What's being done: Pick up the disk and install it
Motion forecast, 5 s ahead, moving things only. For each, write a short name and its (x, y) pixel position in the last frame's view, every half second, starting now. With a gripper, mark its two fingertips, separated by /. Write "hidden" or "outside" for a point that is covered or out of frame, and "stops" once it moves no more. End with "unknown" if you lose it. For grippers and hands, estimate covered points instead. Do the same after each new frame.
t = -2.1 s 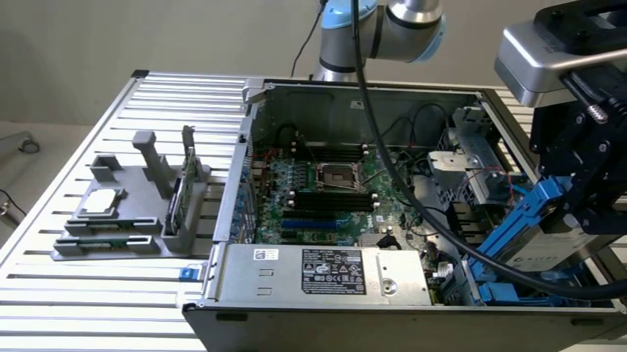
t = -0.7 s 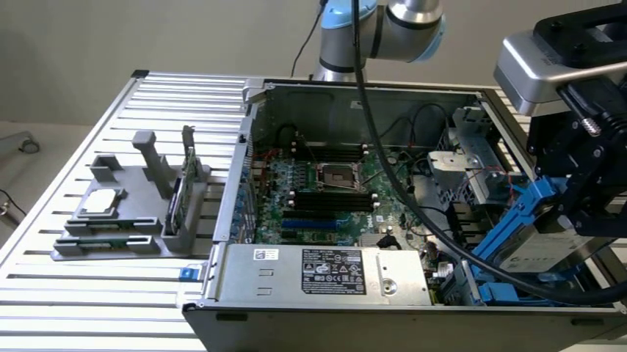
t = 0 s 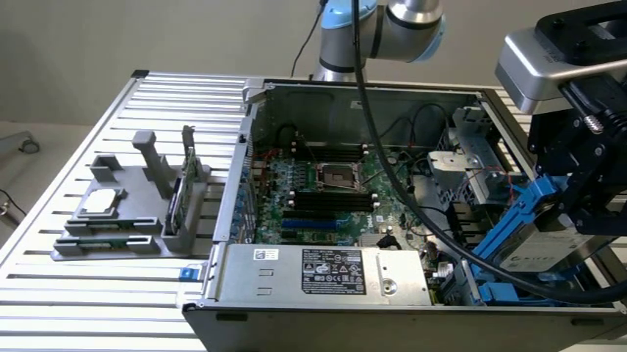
hard disk in blue caddy: (533, 245) (533, 245) (528, 252) (516, 271) (506, 286) stops
black robot gripper: (535, 205)/(541, 226) (534, 205)/(540, 225) (531, 202)/(538, 227) (525, 194)/(534, 232) (519, 189)/(531, 236) (519, 189)/(531, 236) (519, 189)/(531, 236) (519, 189)/(531, 236) (523, 194)/(533, 231) (527, 200)/(535, 225) (532, 207)/(537, 221)

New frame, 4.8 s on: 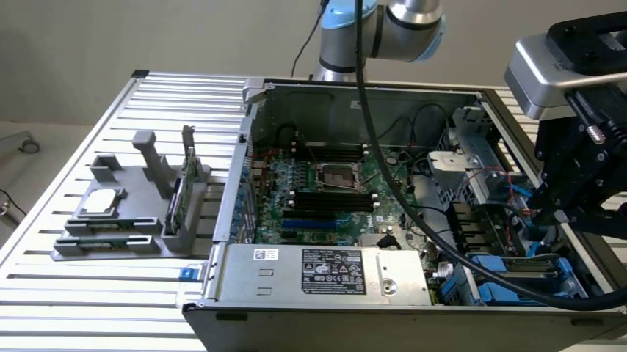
black robot gripper: (530, 203)/(536, 221) (535, 212)/(539, 222) (534, 217)/(537, 226) (533, 223)/(536, 231) (535, 232)/(538, 239) (537, 242)/(539, 248) (535, 247)/(538, 253) (534, 251)/(537, 257) (533, 253)/(537, 259) stops

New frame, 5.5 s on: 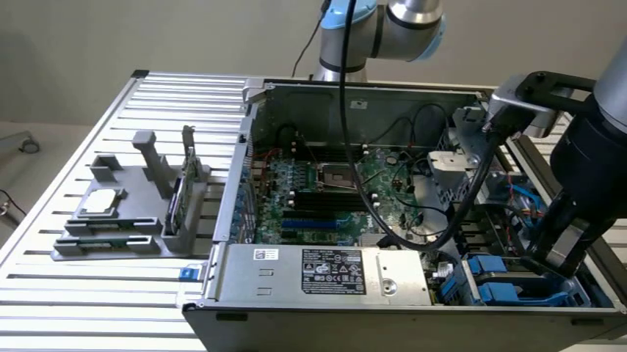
black robot gripper: (527, 257)/(532, 262) (524, 256)/(529, 261) (521, 255)/(526, 260) (517, 254)/(522, 259) (510, 252)/(515, 257) (504, 250)/(508, 255) (498, 248)/(503, 253) (497, 246)/(502, 250) (497, 243)/(502, 247) (497, 241)/(502, 245) (499, 240)/(504, 243)

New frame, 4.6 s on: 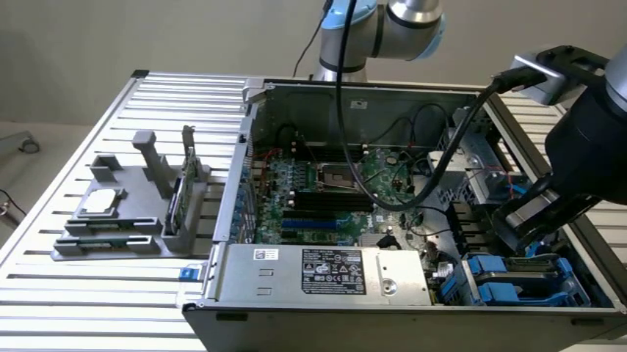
black robot gripper: (498, 241)/(503, 244) (499, 239)/(504, 243) (500, 239)/(506, 242) (500, 239)/(506, 242) (501, 238)/(506, 241) (501, 238)/(506, 241) (502, 237)/(508, 240) (504, 236)/(510, 239) (506, 236)/(512, 238) stops

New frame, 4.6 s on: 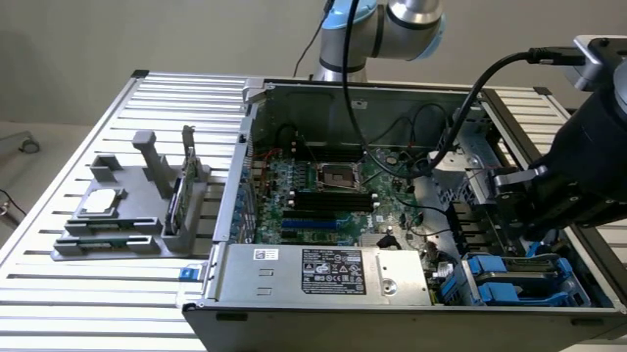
black robot gripper: (508, 235)/(514, 237) (511, 234)/(517, 236) (513, 234)/(519, 236) (518, 233)/(524, 235) (525, 233)/(531, 235) (534, 234)/(540, 236) (544, 236)/(550, 238) (549, 239)/(555, 241) (553, 239)/(559, 241) (556, 238)/(562, 240) (559, 236)/(565, 238)

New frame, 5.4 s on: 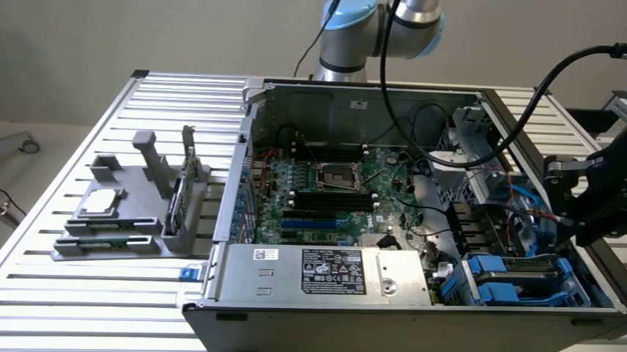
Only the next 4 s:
black robot gripper: (559, 236)/(565, 238) (559, 238)/(565, 240) (556, 242)/(562, 244) (553, 248)/(558, 250) (552, 249)/(558, 251) (551, 250)/(557, 252) (549, 251)/(555, 253) stops

